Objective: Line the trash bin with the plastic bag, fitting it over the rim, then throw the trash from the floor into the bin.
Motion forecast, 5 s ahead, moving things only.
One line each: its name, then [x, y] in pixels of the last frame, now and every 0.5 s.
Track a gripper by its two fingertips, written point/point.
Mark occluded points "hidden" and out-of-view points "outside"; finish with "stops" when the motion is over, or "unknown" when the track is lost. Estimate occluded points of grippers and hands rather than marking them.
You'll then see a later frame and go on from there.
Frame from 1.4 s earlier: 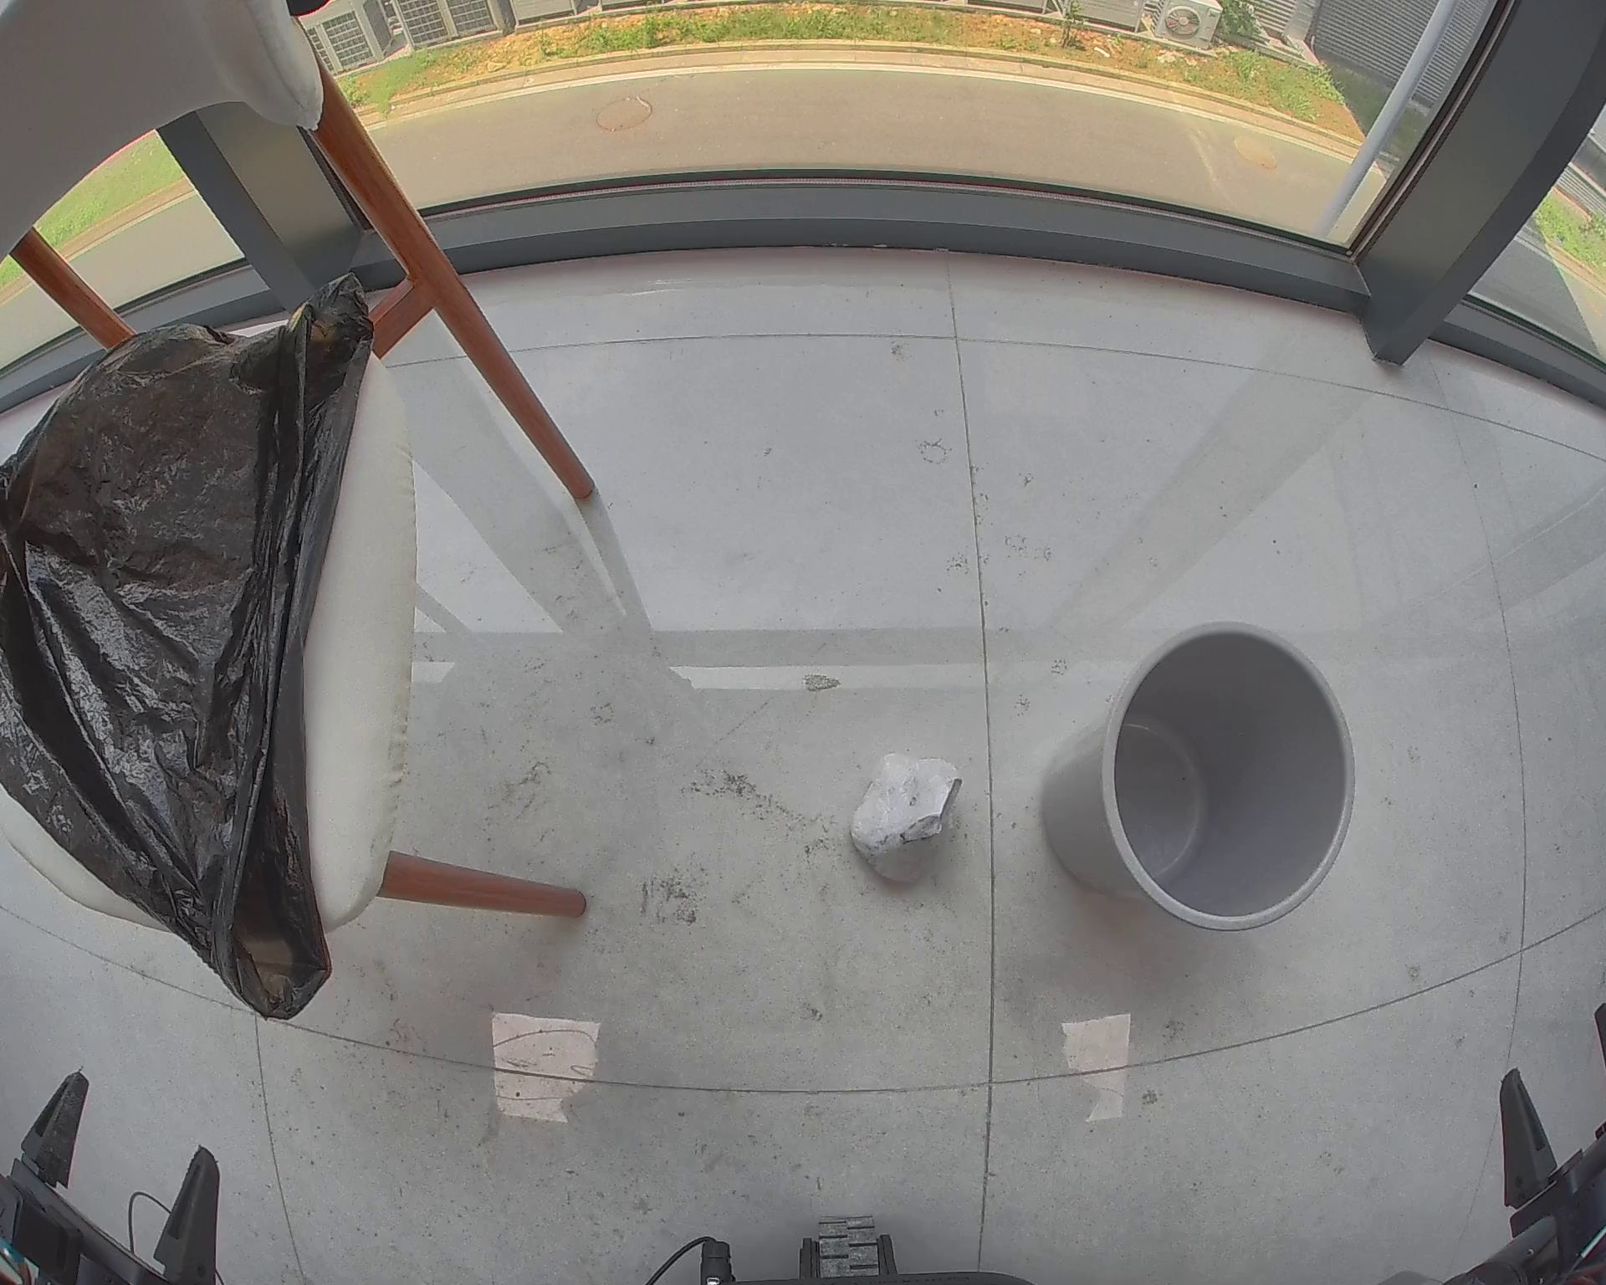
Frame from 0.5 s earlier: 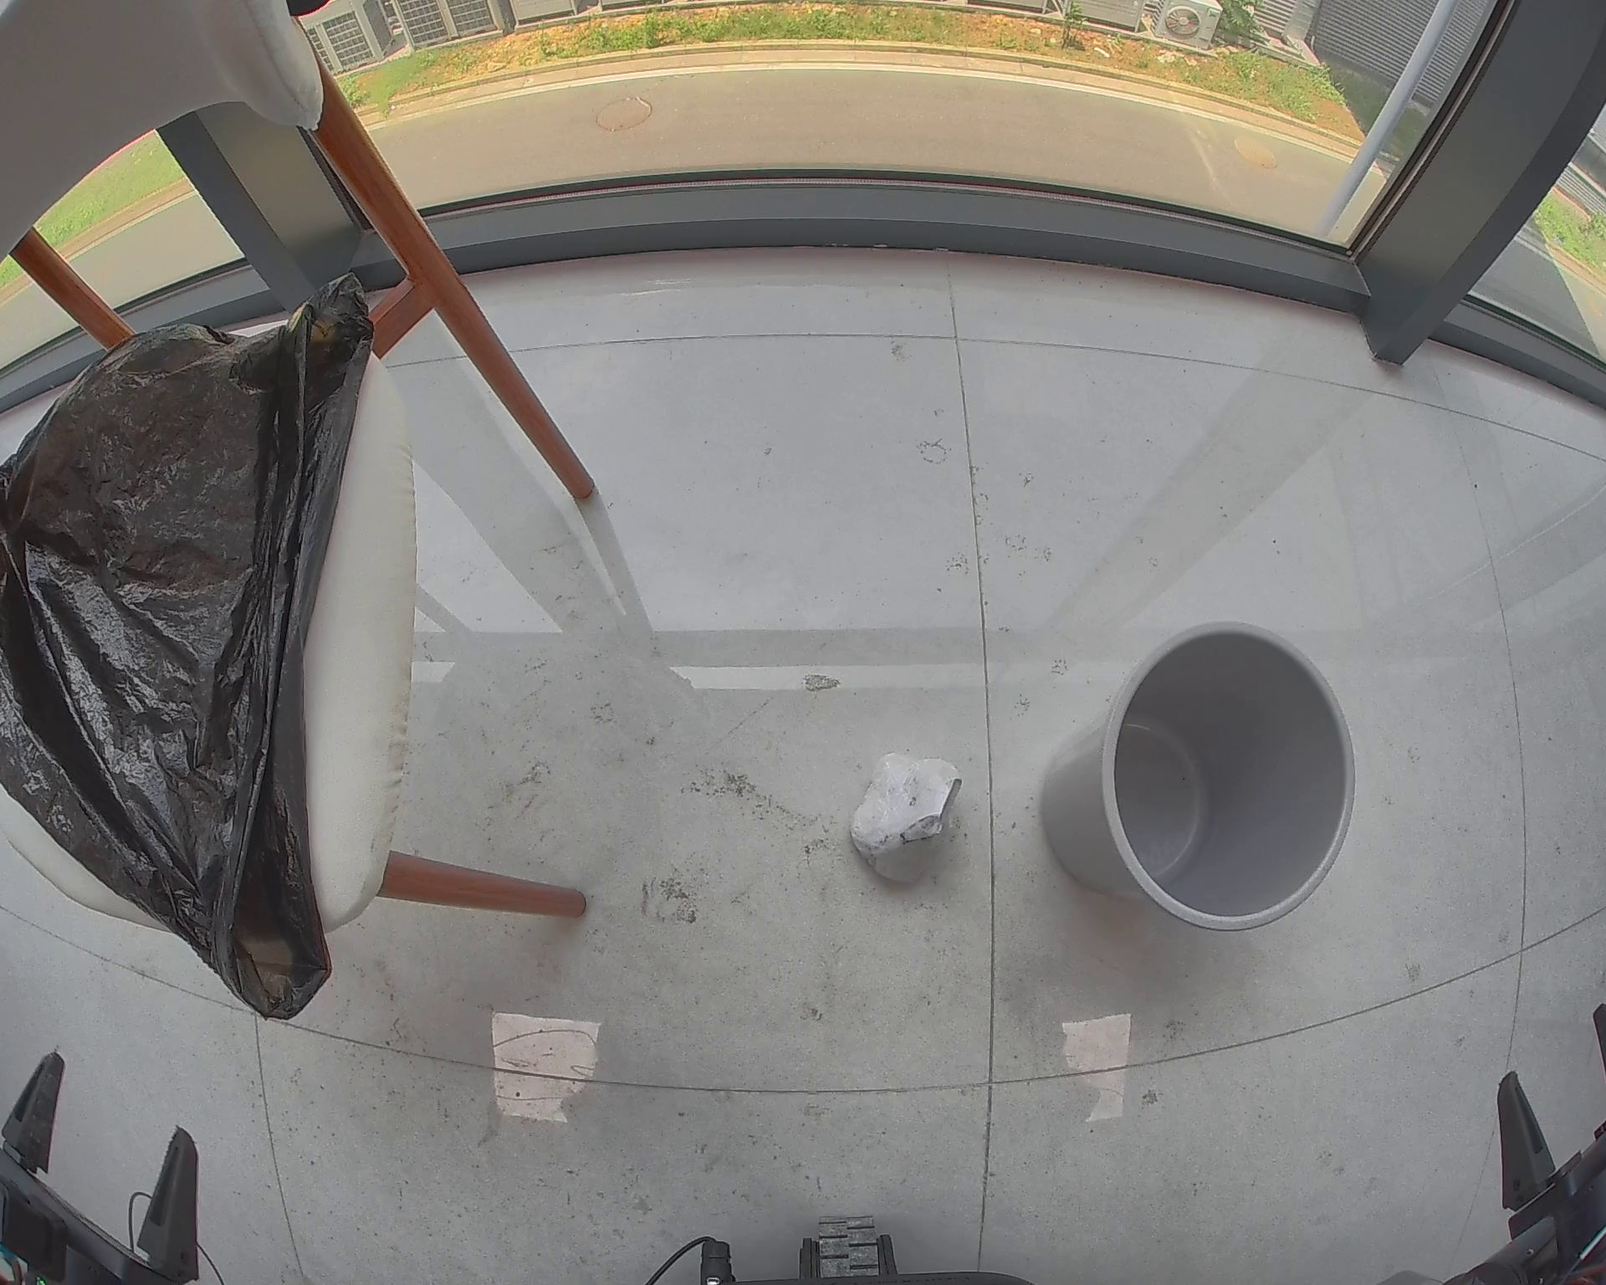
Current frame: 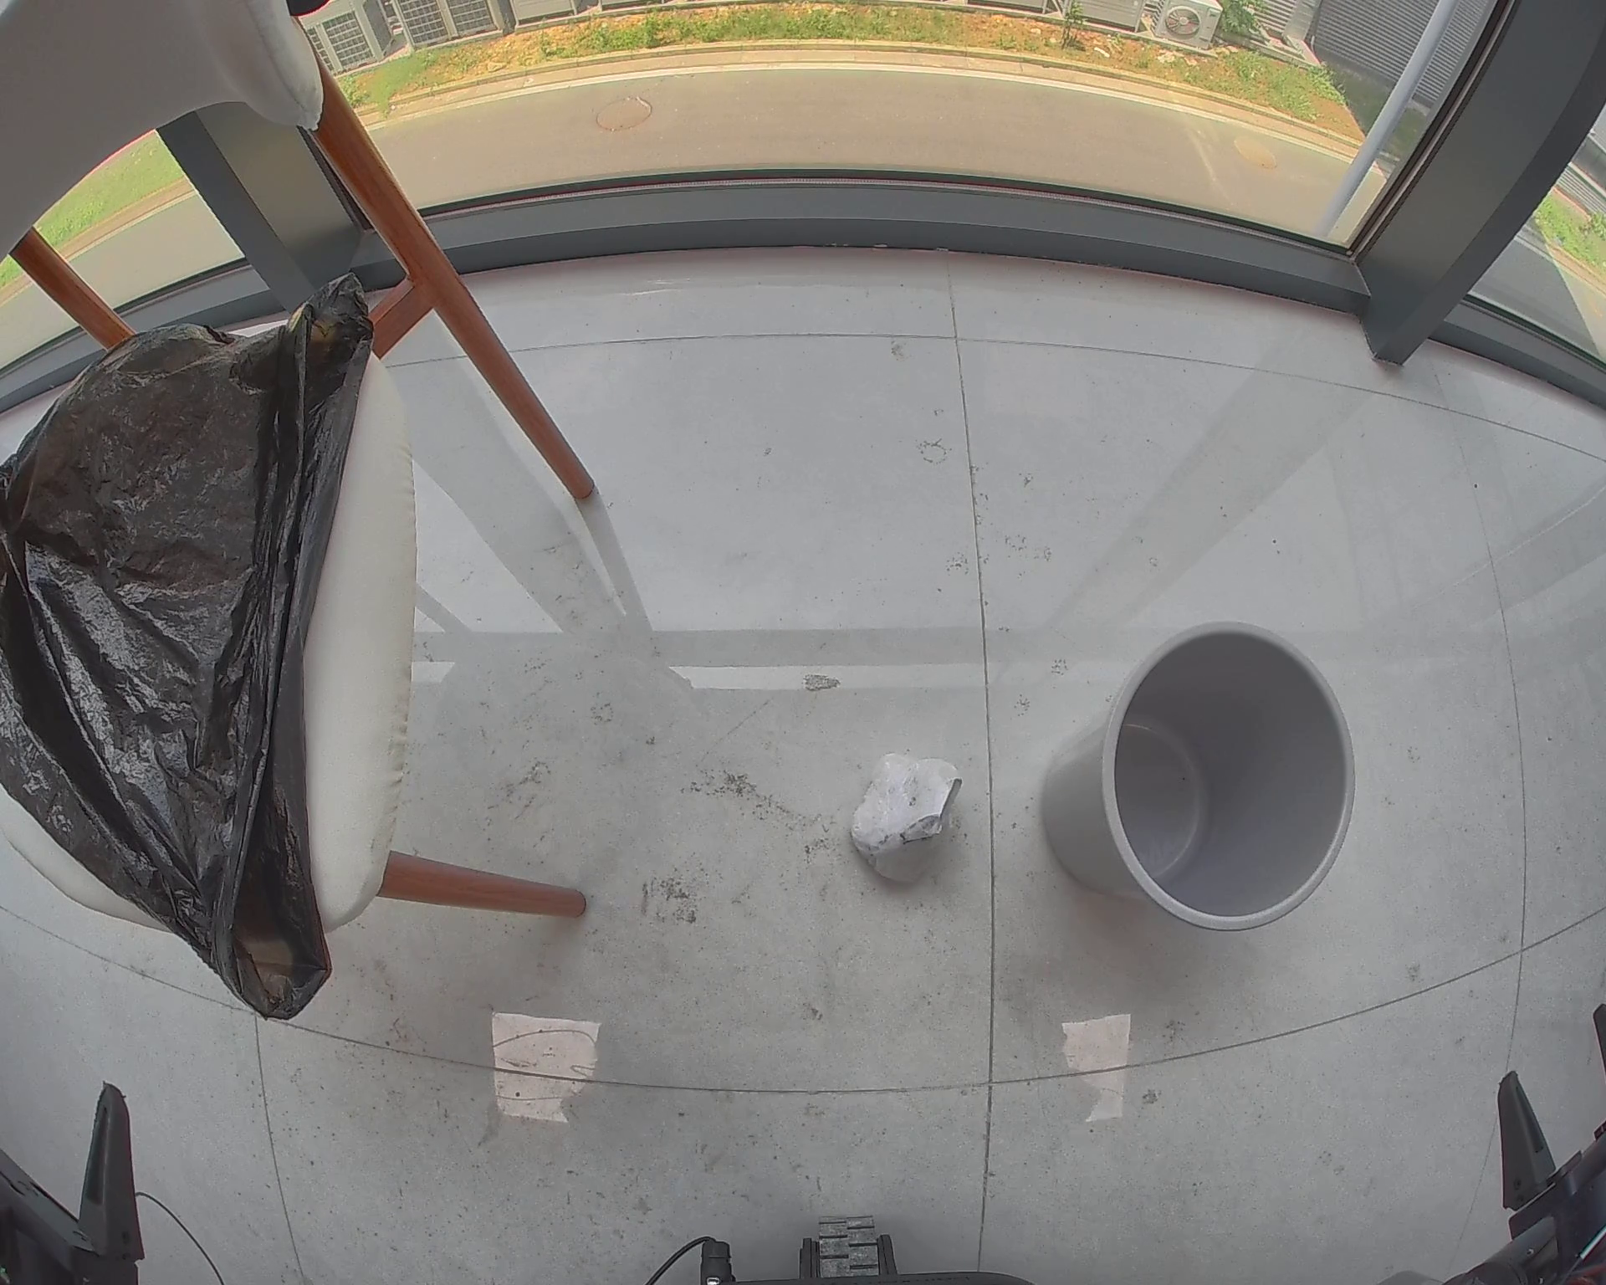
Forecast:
black plastic bag: [171, 627] [171, 627] [171, 627] [171, 627] [171, 627] [171, 627] [170, 627] [169, 627] [168, 631] [166, 650] [164, 669]
robot's left gripper: outside/[116, 1087] outside/[94, 1088] [33, 760]/[94, 891] [153, 637]/[233, 712] [234, 607]/[355, 626] [258, 615]/[380, 622] [243, 598]/[365, 599] [236, 608]/[359, 608] [261, 615]/[337, 616] [295, 615]/[303, 615] [269, 662]/[277, 661]

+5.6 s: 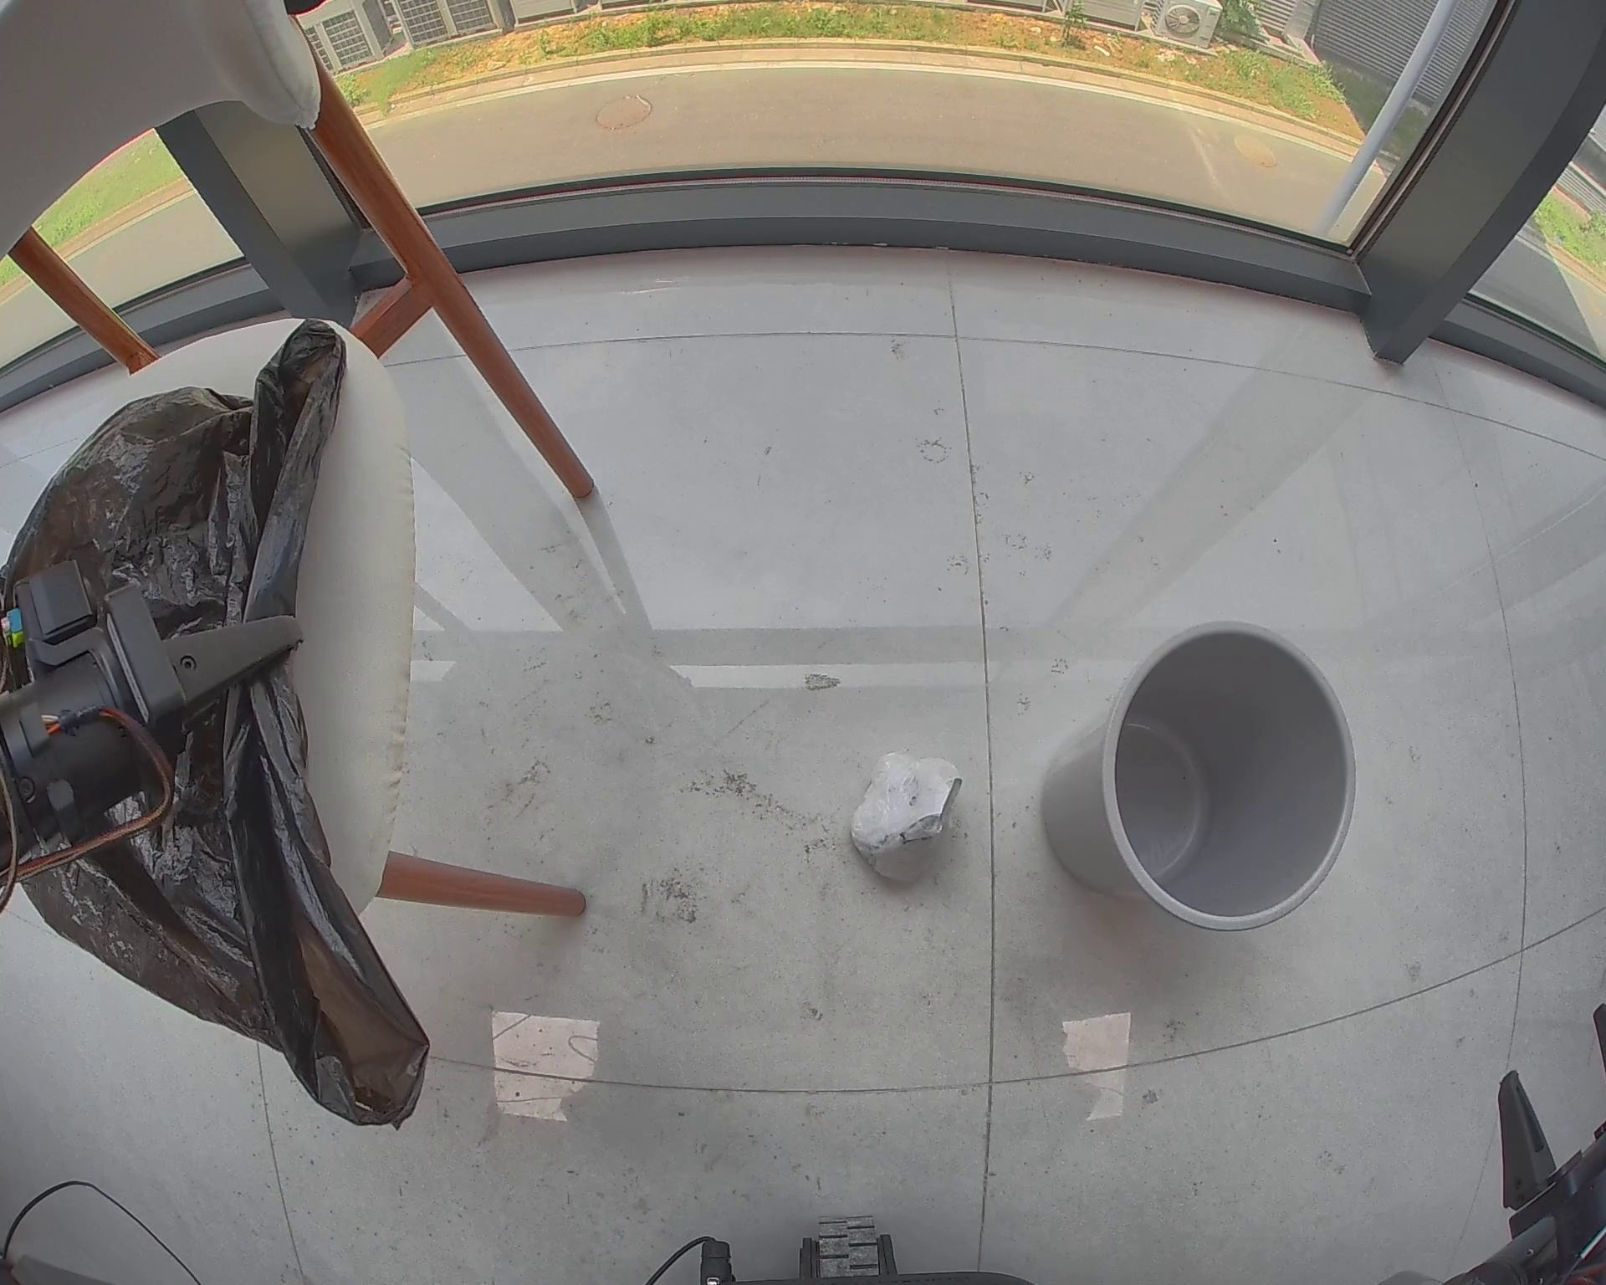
black plastic bag: [188, 733] [186, 683] [193, 709] [201, 735] [226, 719] [251, 703] [292, 698] [394, 740] [488, 786] [558, 828] [538, 850]
robot's left gripper: [291, 638]/[295, 630] [246, 518]/[246, 507] [268, 566]/[265, 555] [274, 582]/[270, 572] [297, 594]/[291, 583] [324, 611]/[318, 600] [346, 608]/[337, 596] [388, 676]/[378, 665] [421, 741]/[412, 732] [499, 732]/[494, 723] [440, 725]/[437, 717]

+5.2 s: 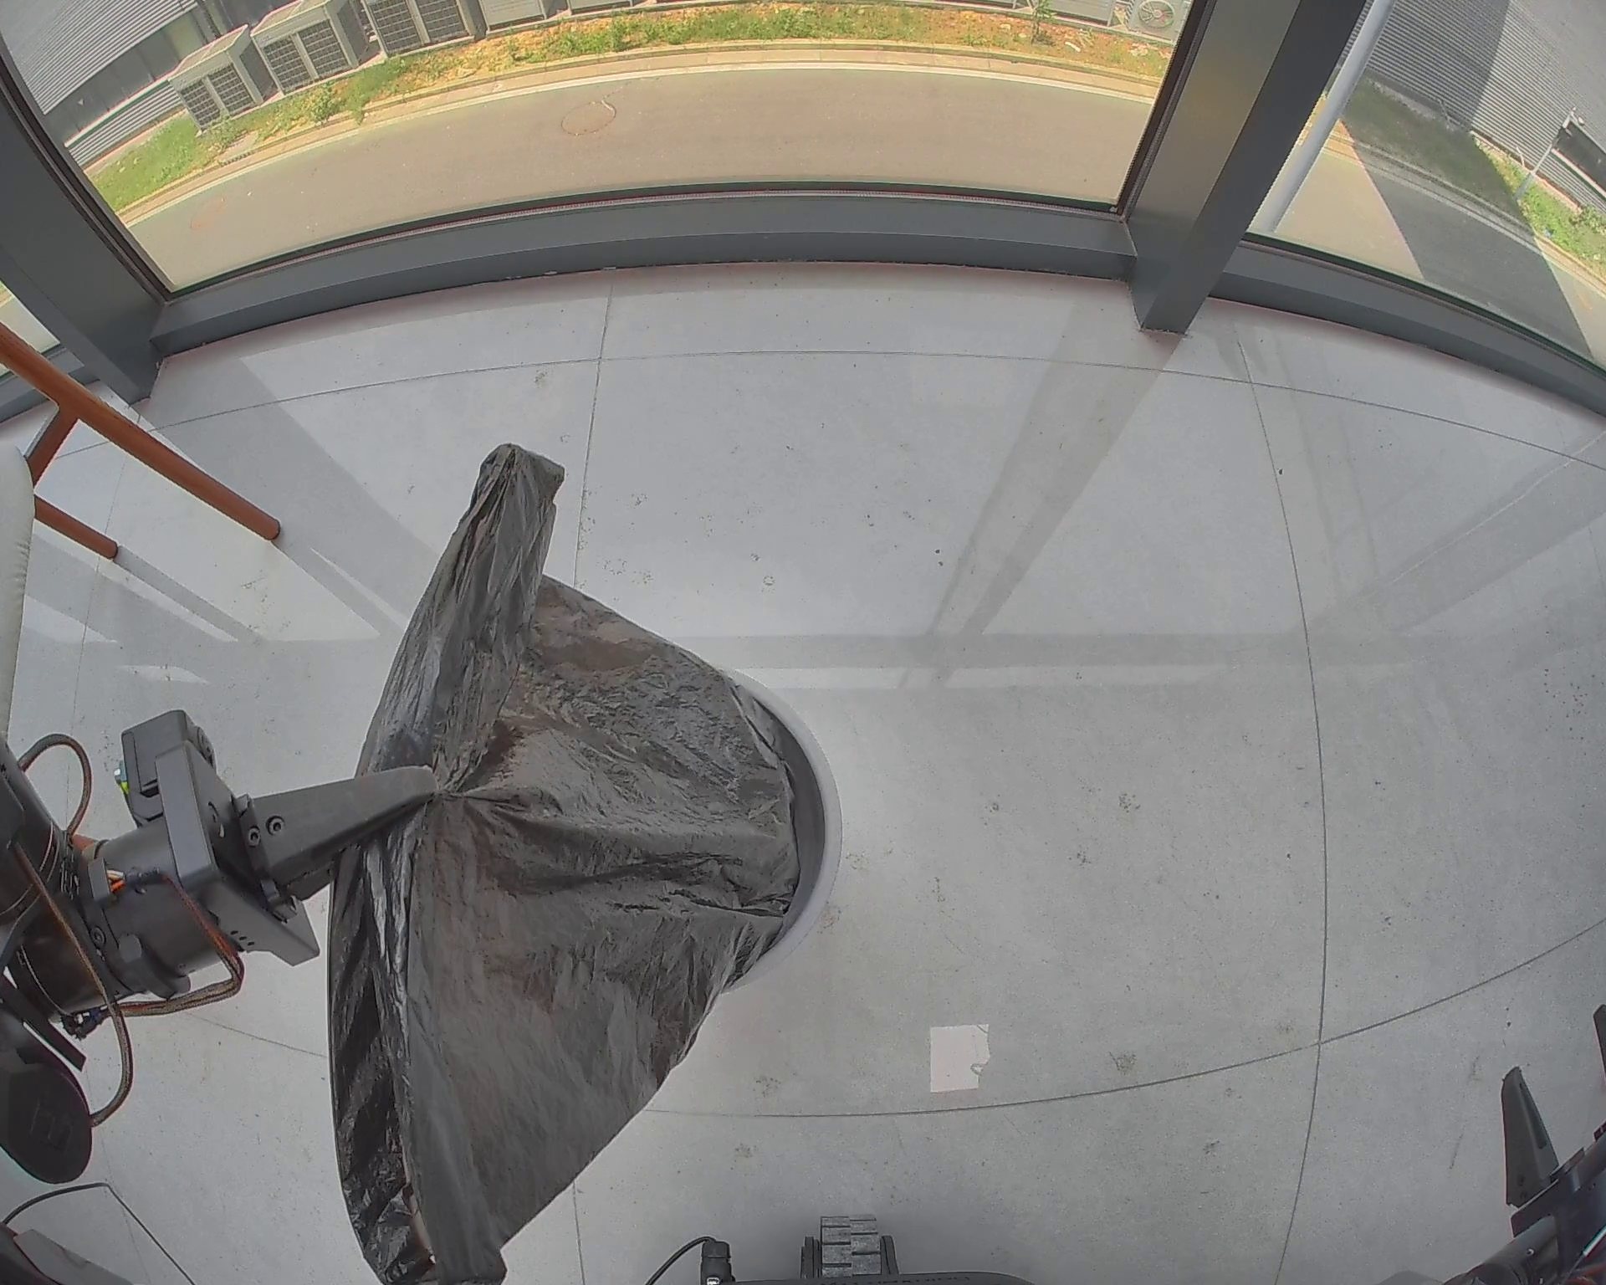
black plastic bag: [529, 858] [521, 843] [554, 806] [595, 803] [613, 816] [619, 821] [625, 826] [630, 833] stops
robot's left gripper: [432, 786]/[428, 778] [416, 771]/[414, 764] [454, 758]/[456, 754] [575, 735]/[581, 731] [579, 741]/[587, 739] [583, 840]/[591, 844] [577, 878]/[583, 887] [577, 885]/[584, 895] [594, 902]/[600, 912] stops
robot's right gripper: [1512, 1072]/[1597, 1016] [1512, 1072]/[1596, 1016] [1513, 1071]/[1597, 1016] [1514, 1071]/[1598, 1016] [1555, 1027]/outside [1477, 973]/[1513, 936] [1353, 872]/[1396, 907] [1162, 782]/[1243, 856] [911, 765]/[1042, 839] [777, 749]/[916, 817] [808, 770]/[828, 779]

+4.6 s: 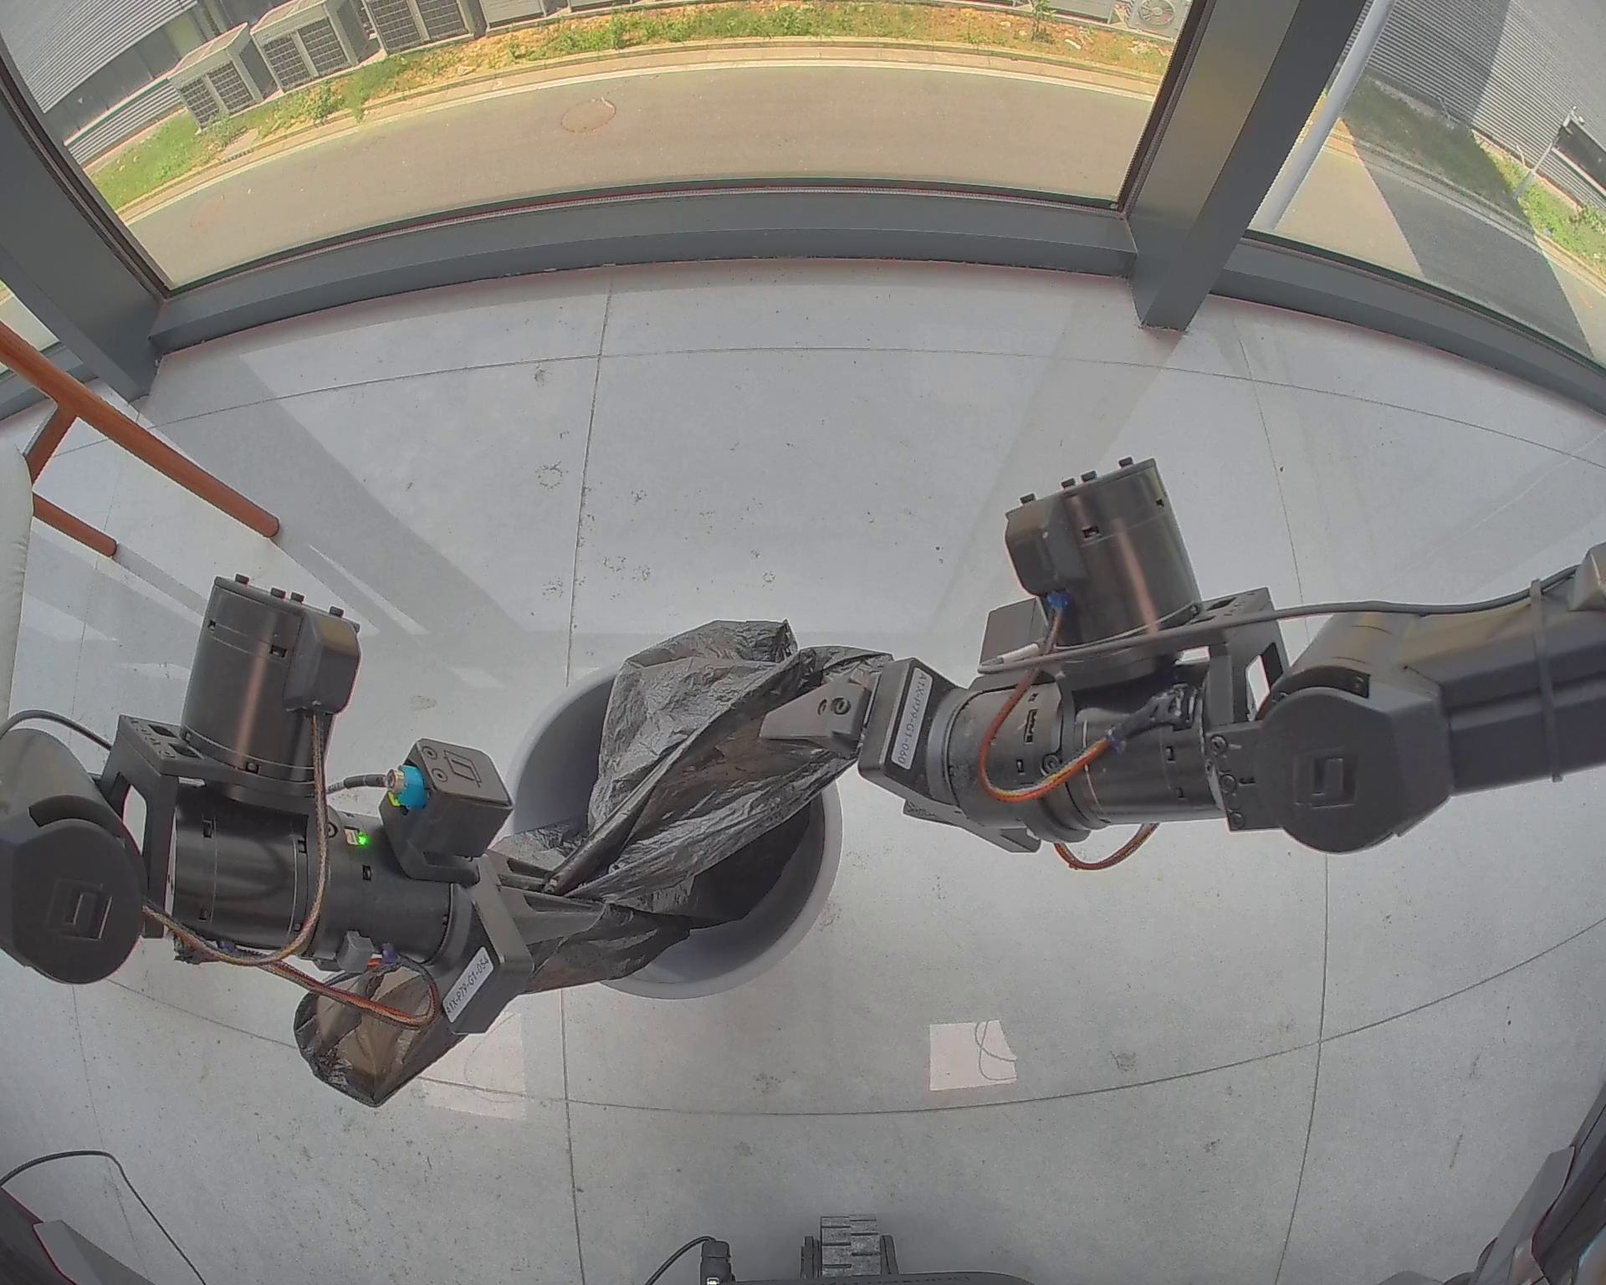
black plastic bag: [635, 841] [637, 841] [642, 828] [748, 833] [743, 834] [739, 836] [738, 836] [738, 836] [738, 836] [718, 833] [724, 800]
robot's left gripper: [591, 902]/[597, 913] [594, 902]/[601, 912] [607, 882]/[614, 892] [613, 801]/[706, 926] [699, 808]/[796, 936] [776, 825]/[871, 944] [745, 814]/[843, 917] [757, 812]/[846, 902] [791, 848]/[795, 852] [651, 780]/[656, 784] [614, 670]/[620, 672]
robot's right gripper: [769, 740]/[906, 809] [808, 768]/[814, 771] [820, 719]/[826, 722] [906, 686]/[912, 688] [907, 702]/[913, 704] [908, 703]/[914, 705] [908, 699]/[913, 701] [905, 696]/[911, 698] [909, 703]/[915, 705] [889, 715]/[895, 716] [917, 660]/[922, 660]

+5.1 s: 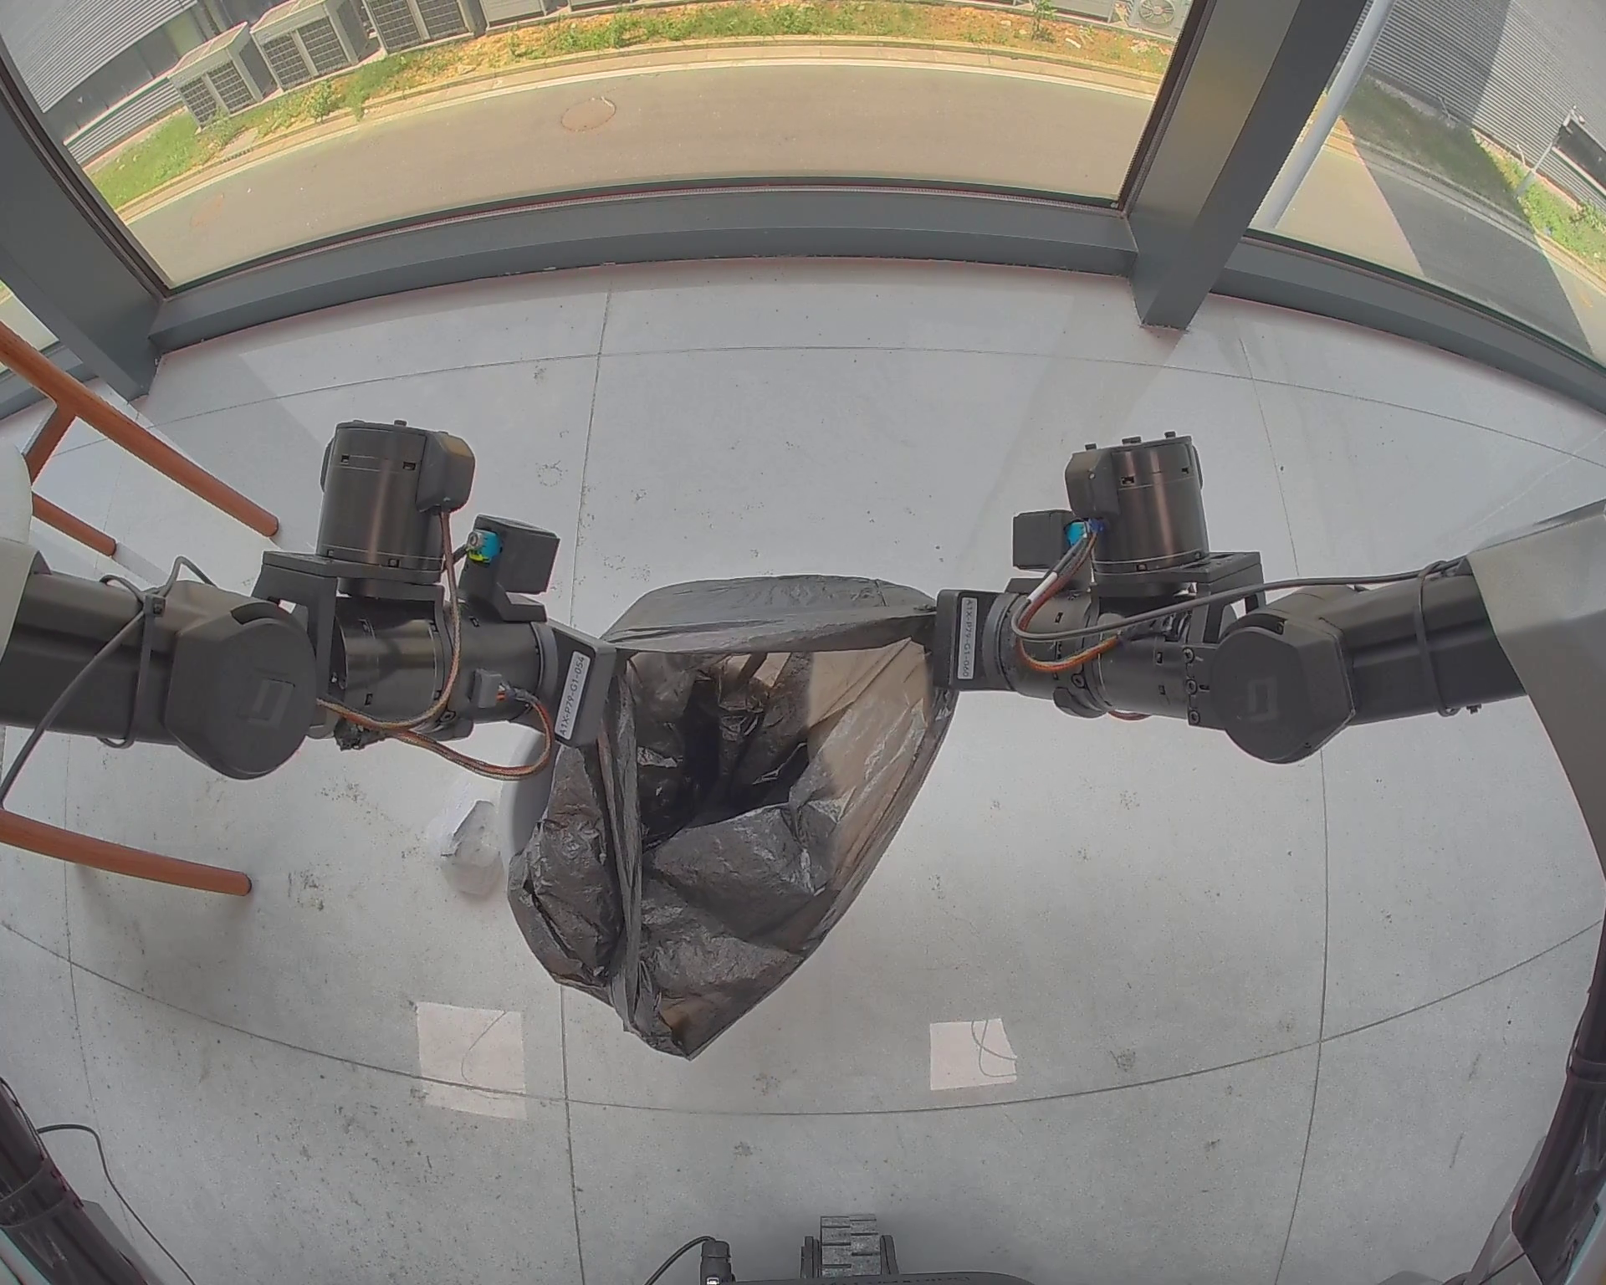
black plastic bag: [725, 793] [720, 791] [720, 796] [713, 792] [707, 789] [700, 786] [677, 800] stops
robot's left gripper: [615, 661]/[621, 663] [623, 672]/[629, 675] [622, 676]/[627, 678] [620, 666]/[625, 669] [569, 656]/[574, 658] [532, 649]/[537, 650] [476, 687]/[481, 689] [444, 717]/[543, 755] [448, 792]/[560, 806] [532, 840]/[665, 827] [554, 861]/[685, 844]
robot's right gripper: [915, 640]/[921, 640] [854, 722]/[968, 714] [846, 791]/[958, 774] [860, 803]/[874, 802] [928, 790]/[933, 790] [855, 782]/[966, 778] [887, 716]/[1000, 716] [913, 731]/[1025, 730] stops

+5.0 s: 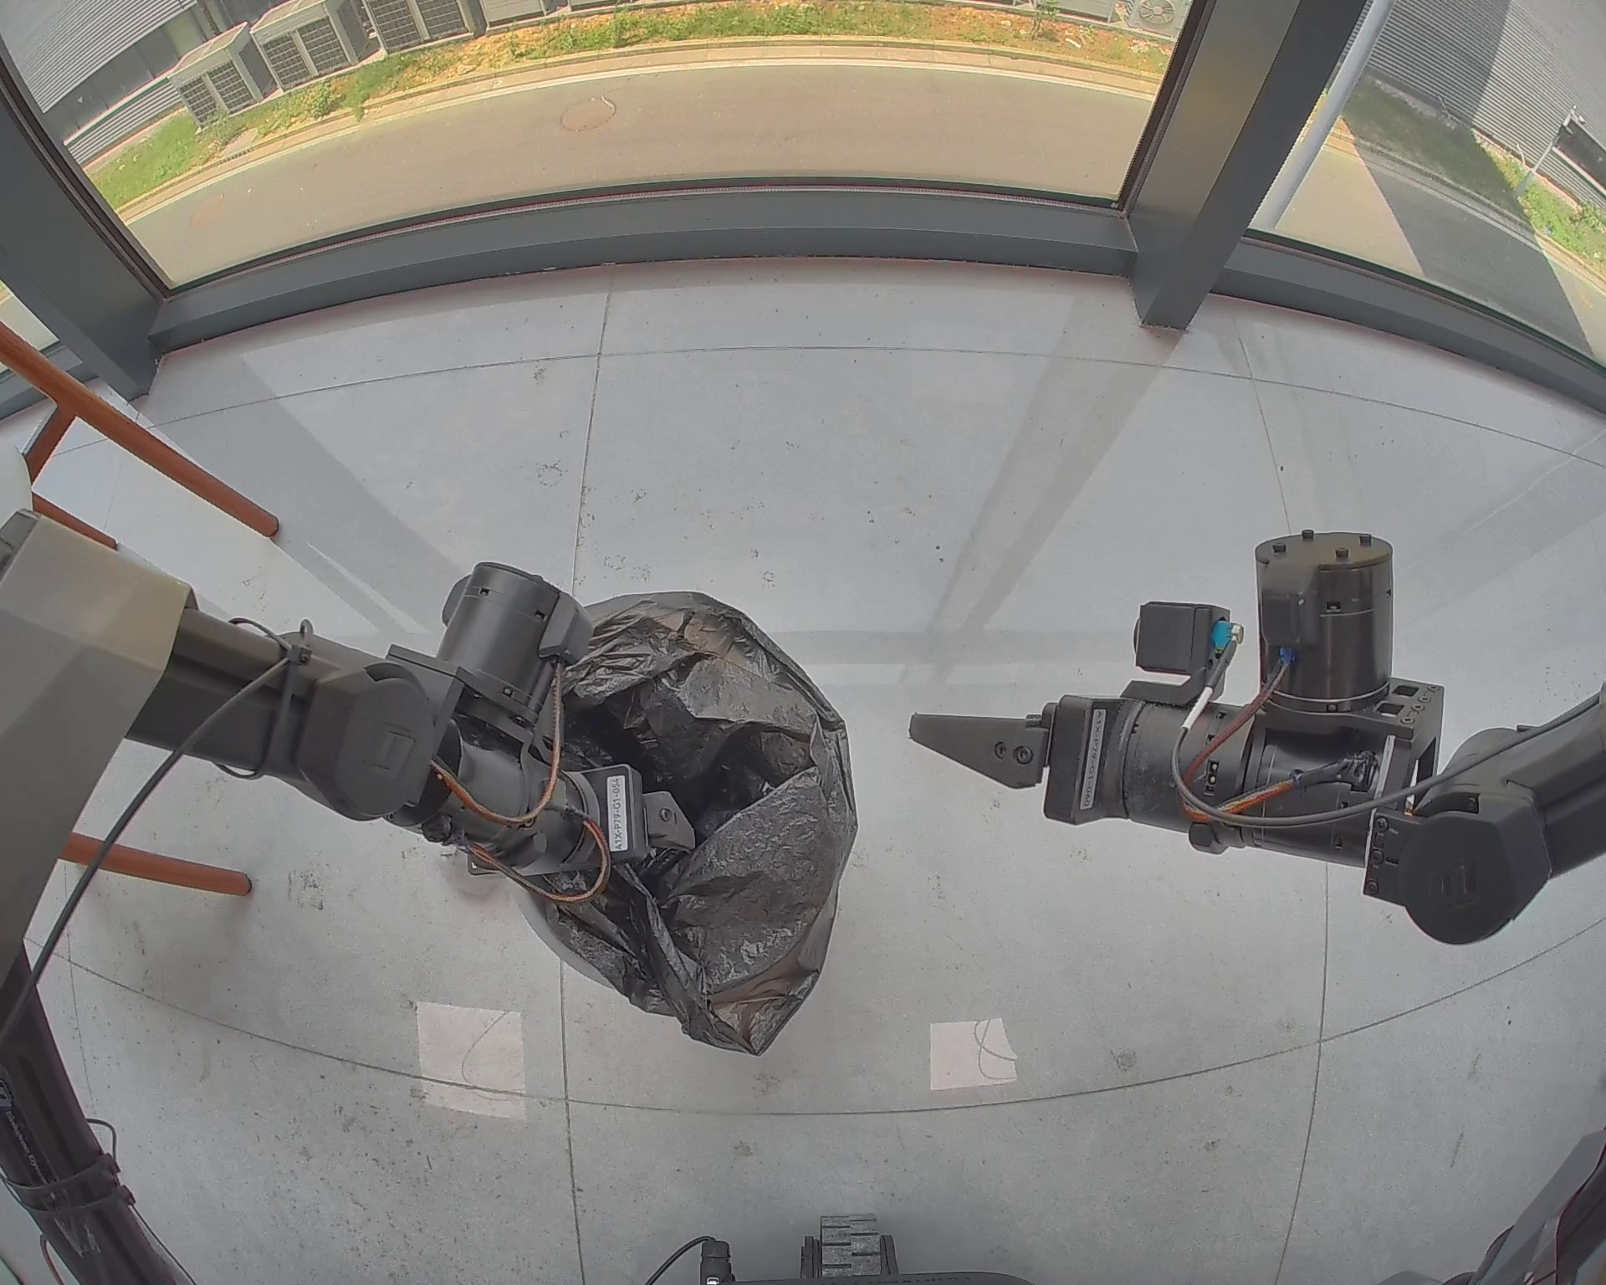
robot's left gripper: [554, 861]/[685, 844] [614, 855]/[621, 854] [526, 841]/[532, 840] [463, 913]/[468, 912] [442, 917]/[458, 917] [395, 916]/[514, 918] [434, 947]/[555, 956] [419, 998]/[534, 1006] [401, 976]/[511, 976] [377, 935]/[490, 939] [353, 915]/[465, 915]
robot's right gripper: [915, 733]/[1028, 731] [913, 736]/[1026, 734] [915, 736]/[1028, 734] [914, 742]/[1026, 739] [915, 743]/[1028, 740] [916, 753]/[1029, 749] [915, 756]/[1028, 751] [914, 760]/[1027, 755] [915, 765]/[1028, 760] [936, 810]/[1047, 800] [942, 823]/[1053, 812]

